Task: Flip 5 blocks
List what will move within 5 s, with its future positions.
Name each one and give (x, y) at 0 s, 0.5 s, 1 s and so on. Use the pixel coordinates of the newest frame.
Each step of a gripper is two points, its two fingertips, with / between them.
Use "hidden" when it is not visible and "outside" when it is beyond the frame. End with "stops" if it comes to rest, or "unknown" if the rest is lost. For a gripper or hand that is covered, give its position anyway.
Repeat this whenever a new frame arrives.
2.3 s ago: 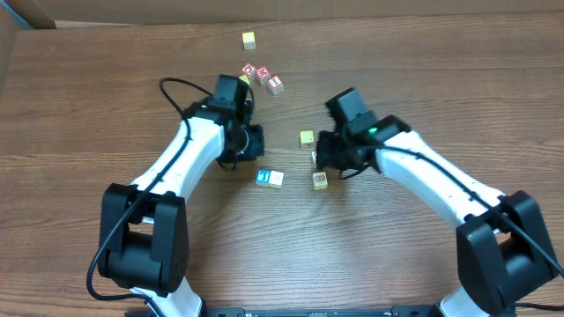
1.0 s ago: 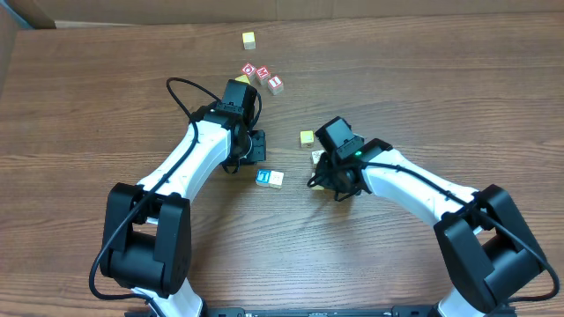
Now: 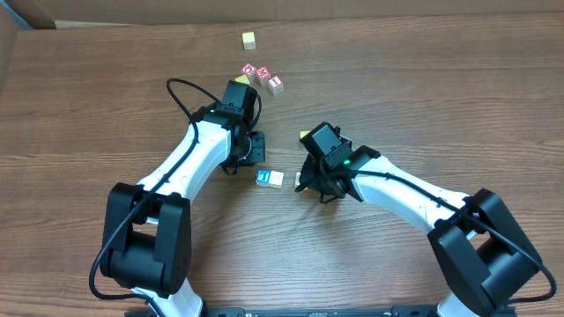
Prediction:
white block with round drawing: (302, 180) (299, 180) (299, 180) (297, 180) (295, 180) (293, 180) (290, 179) stops
robot's right gripper: (311, 179)/(313, 179) (306, 178)/(307, 178) (308, 180)/(308, 180) (316, 179)/(316, 179) (314, 181)/(314, 181) (298, 185)/(298, 185) (304, 176)/(304, 176) (301, 174)/(301, 174) (300, 173)/(301, 173) (295, 148)/(295, 148) (290, 163)/(290, 163)

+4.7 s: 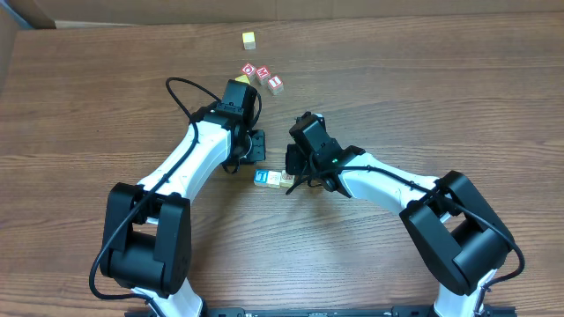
robot's left gripper: (249, 155)/(252, 155) (249, 155)/(252, 155) (249, 155)/(252, 155) (246, 153)/(252, 152) (226, 156)/(250, 152) (181, 139)/(220, 124) stops
robot's right gripper: (294, 156)/(294, 156) (288, 165)/(288, 165) (286, 166)/(286, 166) (300, 131)/(310, 131) (313, 150)/(336, 151) (317, 162)/(330, 162) (315, 168)/(325, 168) (303, 190)/(313, 191) (302, 191)/(321, 193) (314, 188)/(321, 189) (314, 197)/(315, 197)

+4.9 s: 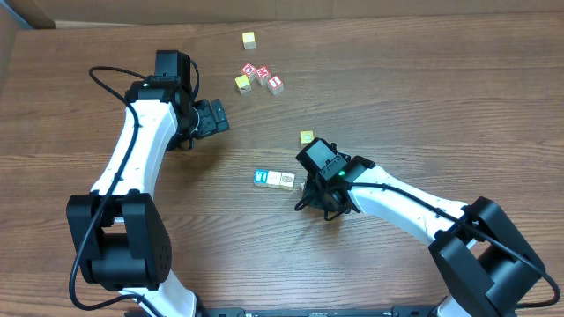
white block with line drawing: (308, 188) hidden hidden (303, 183) (303, 183) (303, 183) (299, 182) stops
robot's right gripper: (316, 198)/(317, 198) (307, 195)/(308, 195) (301, 191)/(303, 192) (300, 193)/(302, 194) (318, 178)/(318, 178) (313, 185)/(313, 185) (309, 184)/(309, 184) (310, 179)/(323, 182) (302, 114)/(323, 115) (305, 135)/(317, 135) (318, 133)/(328, 133)

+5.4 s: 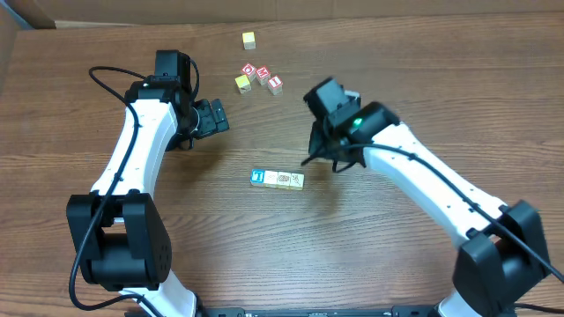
robot's right gripper: (322, 149)/(332, 151) (312, 175)/(322, 177) (311, 176)/(323, 179) (310, 176)/(327, 180) (323, 175)/(325, 175) (326, 184)/(326, 184) (320, 186)/(320, 186) (323, 179)/(331, 181) (337, 150)/(376, 158) (347, 145)/(387, 154) (347, 145)/(387, 154)

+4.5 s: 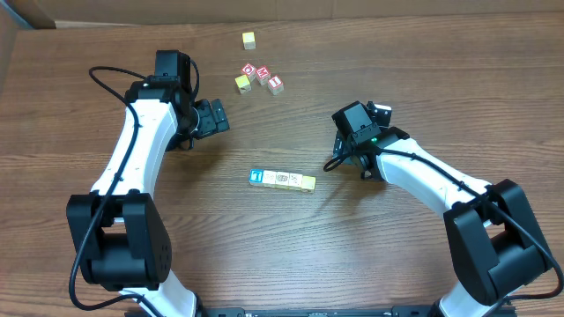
robot's left gripper: (182, 139)/(221, 124) (182, 139)/(221, 124) (182, 139)/(221, 124) (173, 114)/(212, 99) (201, 111)/(224, 102) (220, 149)/(220, 149) (231, 173)/(231, 173) (236, 172)/(236, 172) (244, 173)/(244, 173) stops
robot's right gripper: (347, 145)/(387, 154) (347, 145)/(387, 154) (347, 145)/(387, 154) (346, 144)/(385, 153) (345, 152)/(360, 155) (355, 135)/(355, 135) (344, 175)/(344, 175) (330, 183)/(330, 183) (329, 182)/(329, 182) (324, 185)/(324, 185) (319, 186)/(319, 186)

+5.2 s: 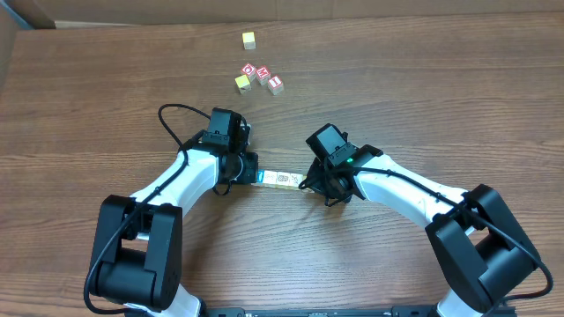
blue letter block: (257, 178) (257, 177) (257, 175) (258, 173) (258, 172) (258, 170) (259, 166) stops
white block with round drawing: (283, 180) (282, 180) (282, 180) (282, 181) (281, 181) (278, 187) (272, 189) (268, 189) stops
white block with line drawing: (295, 181) (294, 182) (294, 184) (294, 186) (293, 187) (287, 195) (279, 200) (272, 201) (267, 201) hidden hidden
yellow wooden block: (308, 184) (307, 186) (307, 188) (306, 191) (305, 194) (297, 205) hidden hidden (269, 213) stops
robot's left gripper: (248, 173)/(248, 173) (248, 171)/(248, 171) (248, 168)/(248, 168) (249, 167)/(249, 167) (250, 163)/(250, 163) (250, 160)/(251, 160) (252, 156)/(252, 156) (253, 153)/(253, 153) (254, 151)/(254, 151) (255, 151)/(255, 151) (256, 143)/(256, 143)
robot's right gripper: (318, 186)/(318, 186) (317, 187)/(317, 187) (316, 191)/(316, 191) (315, 195)/(315, 195) (313, 198)/(313, 198) (303, 211)/(303, 211) (287, 220)/(287, 220) (283, 221)/(283, 222) (273, 223)/(276, 227) (273, 224)/(275, 228) (284, 232)/(284, 232)

